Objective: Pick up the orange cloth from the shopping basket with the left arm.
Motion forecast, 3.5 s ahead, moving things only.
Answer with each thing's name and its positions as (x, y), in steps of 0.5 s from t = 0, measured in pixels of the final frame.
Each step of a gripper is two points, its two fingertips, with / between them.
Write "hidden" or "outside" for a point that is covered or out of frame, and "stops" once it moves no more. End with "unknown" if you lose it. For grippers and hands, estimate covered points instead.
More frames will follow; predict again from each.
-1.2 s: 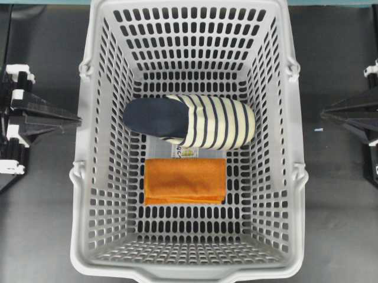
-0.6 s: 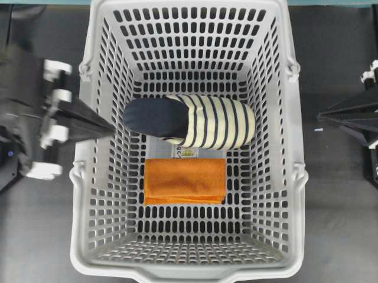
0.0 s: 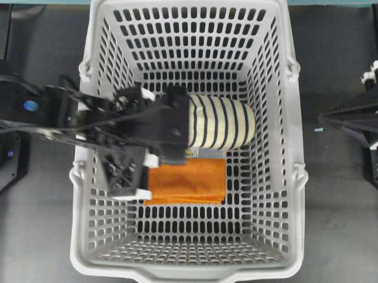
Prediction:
orange cloth: (185, 181) (185, 181) (185, 181) (185, 182) (186, 177) (188, 159) (187, 140) (187, 139)
robot's left gripper: (178, 154)/(177, 158) (199, 142)/(198, 187) (198, 150)/(199, 194) (193, 155)/(194, 196) (192, 171)/(192, 181) (208, 149)/(208, 161) (200, 125)/(201, 140) (200, 126)/(201, 140)
robot's right gripper: (334, 121)/(333, 112) (337, 121)/(336, 112) (349, 118)/(347, 109) stops

